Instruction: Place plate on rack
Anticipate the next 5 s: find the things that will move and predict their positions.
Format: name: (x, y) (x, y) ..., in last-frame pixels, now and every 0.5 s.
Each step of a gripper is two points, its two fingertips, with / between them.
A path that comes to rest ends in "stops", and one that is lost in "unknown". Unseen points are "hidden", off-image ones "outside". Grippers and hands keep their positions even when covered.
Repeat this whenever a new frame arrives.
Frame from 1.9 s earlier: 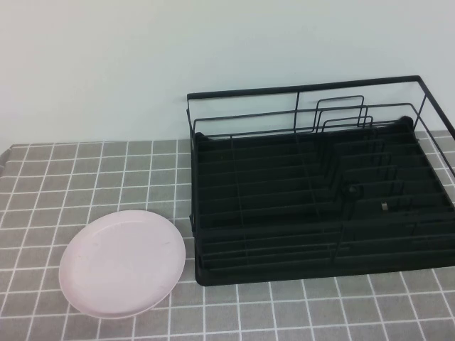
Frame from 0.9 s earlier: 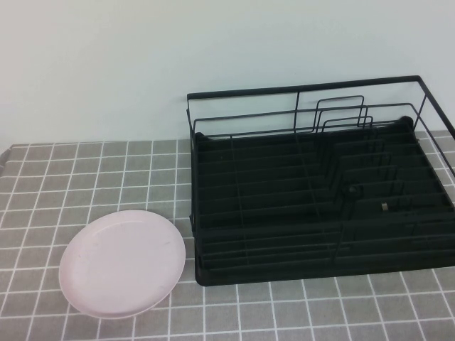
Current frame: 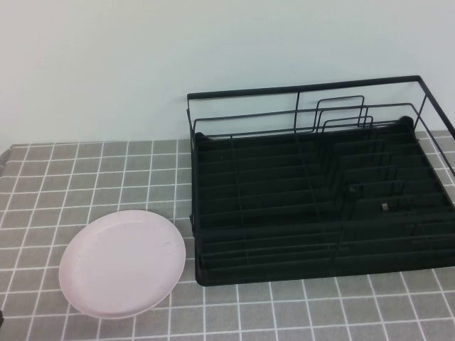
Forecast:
pink plate: (122, 264) (122, 264) (122, 264) (122, 264) (122, 264) (122, 264) (122, 264) (122, 264) (122, 261) (110, 233) (150, 209)
robot's left gripper: outside outside outside (23, 234)/(23, 234) (88, 202)/(88, 202) (73, 205)/(74, 205) (77, 226)/(90, 219) (99, 239)/(112, 233) (104, 241)/(105, 241) (90, 211)/(91, 211) (82, 155)/(82, 155)
robot's right gripper: outside outside outside outside outside (453, 190)/(453, 190) (444, 186)/(444, 186) (438, 202)/(438, 202) (437, 207)/(437, 207) (435, 204)/(435, 204) (420, 204)/(420, 204)

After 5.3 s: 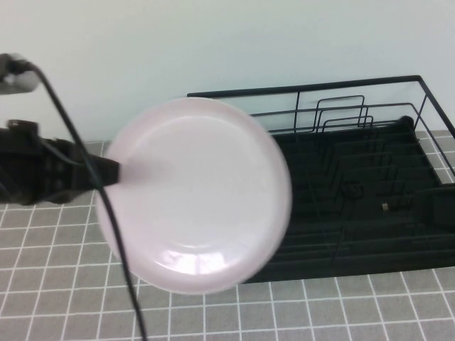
pink plate: (194, 196) (283, 224) (325, 226) (335, 234) (354, 217) (405, 113) (388, 90) (364, 99) (352, 123) (354, 137) (355, 136)
robot's left gripper: (141, 158)/(141, 158) (209, 182)/(210, 182) (244, 188)/(244, 188) (237, 184)/(252, 187) (238, 139)/(263, 141) (218, 185)/(219, 185) (218, 181)/(218, 181) (213, 179)/(213, 179) (213, 180)/(213, 180) (213, 181)/(213, 181) (212, 190)/(212, 190)
robot's right gripper: (412, 205)/(420, 200) (408, 220)/(422, 212) (401, 214)/(416, 208) (382, 221)/(382, 221) (421, 193)/(421, 193) outside (416, 44)/(416, 44) (385, 63)/(385, 63) (369, 102)/(369, 102) (365, 115)/(369, 85) (365, 95)/(380, 60)

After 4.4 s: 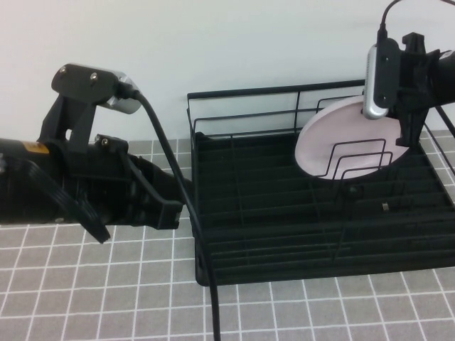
robot's left gripper: (213, 180)/(213, 181) (213, 189)/(214, 189) (209, 212)/(209, 212) (135, 259)/(135, 259) (84, 298)/(84, 298) (52, 250)/(53, 250) (60, 259)/(60, 259) (52, 256)/(52, 256) outside outside outside
robot's right gripper: (368, 114)/(370, 90) (363, 105)/(375, 70) (429, 26)/(429, 25) outside outside outside stops

